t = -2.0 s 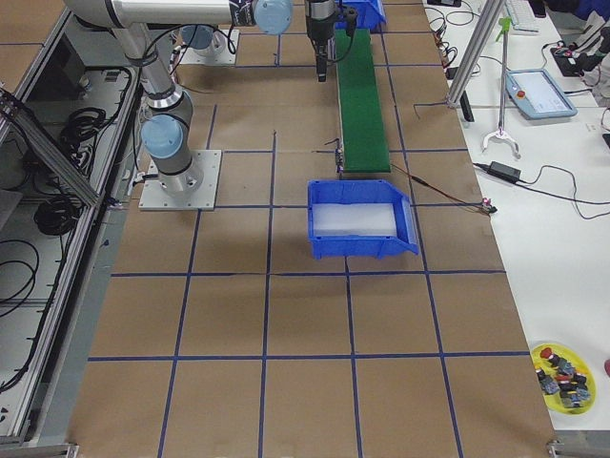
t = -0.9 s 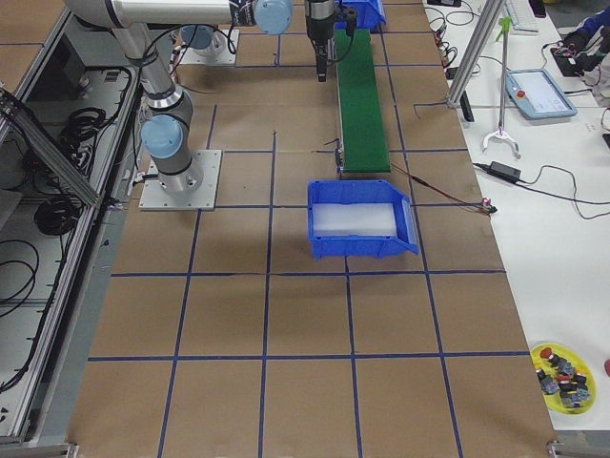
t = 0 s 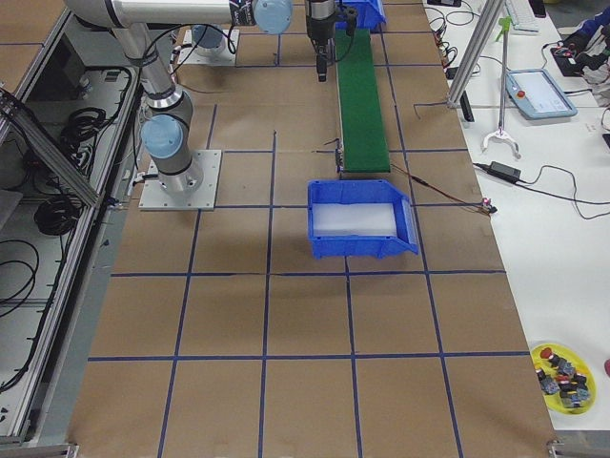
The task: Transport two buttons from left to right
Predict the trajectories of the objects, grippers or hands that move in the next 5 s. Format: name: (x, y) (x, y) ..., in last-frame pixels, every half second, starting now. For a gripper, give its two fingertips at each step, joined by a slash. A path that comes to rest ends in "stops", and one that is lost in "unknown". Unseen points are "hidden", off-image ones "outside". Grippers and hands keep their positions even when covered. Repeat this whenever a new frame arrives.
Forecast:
robot's left gripper: outside outside outside outside outside/(332, 4) (330, 4)/(331, 13) (327, 11)/(329, 20) (328, 15)/(328, 20) (329, 3)/(329, 7) outside outside

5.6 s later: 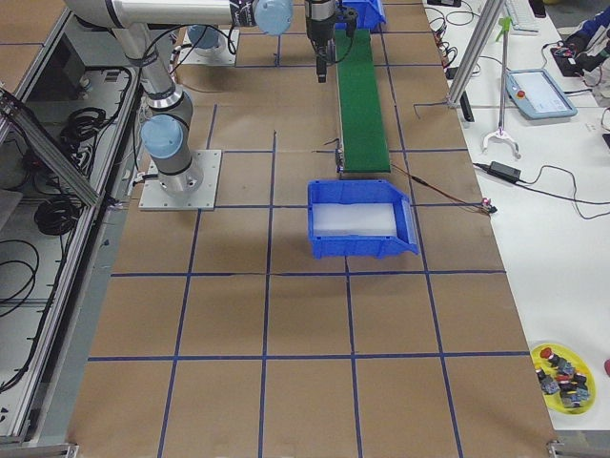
yellow-capped push button: hidden (351, 33) (351, 36) (351, 42) (351, 46) (352, 49) (352, 53) (353, 58) (353, 62) (353, 65) (354, 69)
robot's left gripper: outside/(345, 2) (347, 26)/(349, 32) (347, 41)/(349, 46) (348, 34)/(352, 43) (346, 5)/(351, 16) outside outside outside outside (350, 1)/(352, 11) (350, 10)/(352, 19)

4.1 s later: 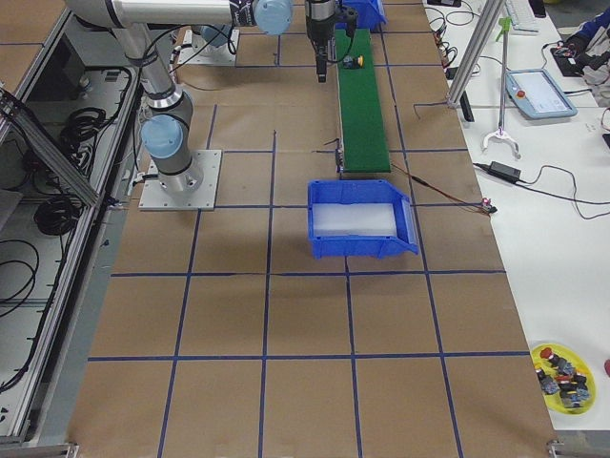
yellow-capped push button: (353, 63) (353, 66) (354, 70) (354, 74) (355, 77) (355, 81) (356, 85) (356, 89) (356, 93) (357, 97) (358, 102)
robot's left gripper: outside/(351, 1) (351, 5)/(353, 15) (350, 13)/(352, 20) (352, 11)/(353, 15) outside outside outside (354, 2)/(355, 7) (350, 19)/(352, 24) (348, 35)/(349, 39) (348, 37)/(349, 42)
robot's right gripper: (323, 64)/(322, 82) (322, 64)/(322, 82) (323, 63)/(322, 82) (323, 63)/(322, 82) (323, 63)/(322, 82) (323, 63)/(322, 82) (324, 62)/(323, 81) (327, 60)/(328, 78) (332, 63)/(333, 82) (343, 74)/(344, 92) (344, 77)/(345, 96)

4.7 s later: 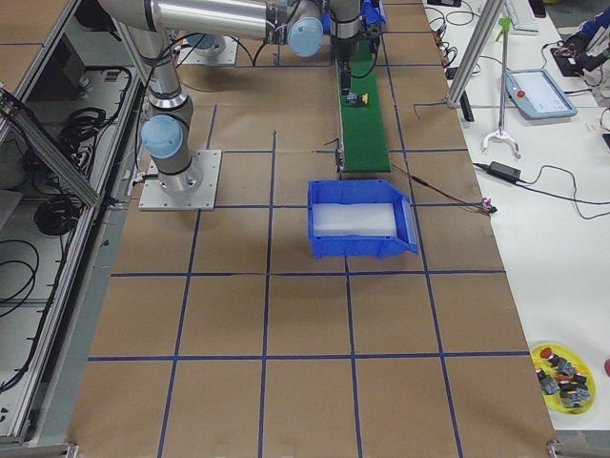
yellow-capped push button: (357, 99) (358, 104) (358, 108) (358, 112) (359, 116) (360, 121) (361, 126) (369, 132) (379, 138) (367, 168) (356, 198)
robot's left gripper: (348, 37)/(349, 42) (350, 31)/(353, 40) (349, 11)/(353, 21) outside/(333, 2) outside stops
robot's right gripper: (344, 76)/(345, 95) (345, 78)/(346, 97) (349, 80)/(350, 100) (360, 91)/(361, 111) (363, 101)/(364, 122) (359, 110)/(359, 129) (356, 123)/(357, 136) (366, 128)/(367, 136) (376, 138)/(377, 147) (363, 178)/(365, 188) (351, 198)/(354, 209)

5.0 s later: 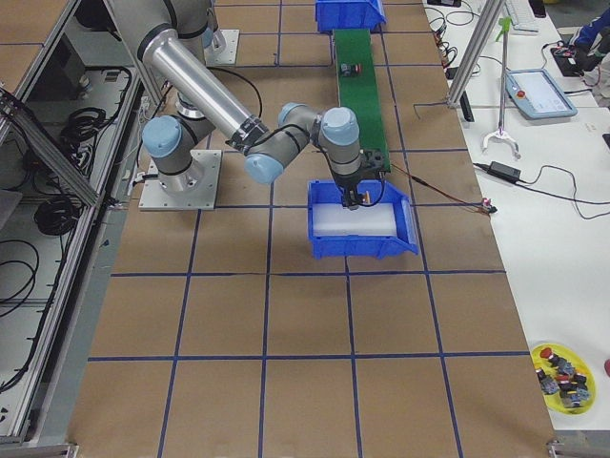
yellow-capped push button: (356, 198) (351, 207) (346, 216) (346, 221) stops
red-capped push button: (351, 70) (351, 73) (352, 77) (352, 81) hidden hidden hidden (354, 98) (354, 102) (355, 106) (355, 111)
robot's right gripper: (351, 198)/(354, 209) (346, 213)/(348, 224) (341, 218)/(343, 228) (342, 218)/(344, 229) (342, 209)/(347, 233) (355, 199)/(359, 222) (371, 171)/(374, 195) (365, 137)/(366, 160) (359, 100)/(361, 123) (357, 92)/(359, 115) (357, 103)/(359, 125)

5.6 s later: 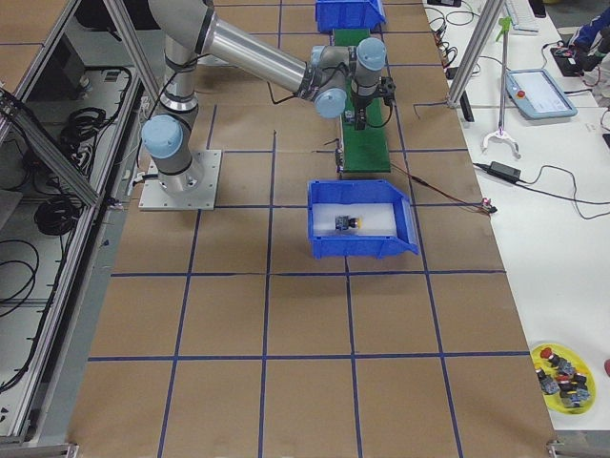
red-capped push button: (356, 116) (356, 121) (357, 126) (358, 131) (367, 144) (378, 158) (388, 173) (388, 196) (387, 213) (384, 218) (381, 222)
robot's right gripper: (356, 108)/(357, 130) (353, 113)/(354, 135) (351, 118)/(352, 139) (351, 128)/(352, 143) (359, 127)/(360, 136) (380, 131)/(381, 140) (381, 171)/(383, 182) (384, 201)/(387, 212) (378, 215)/(382, 226) (375, 219)/(378, 230) (375, 213)/(381, 233)

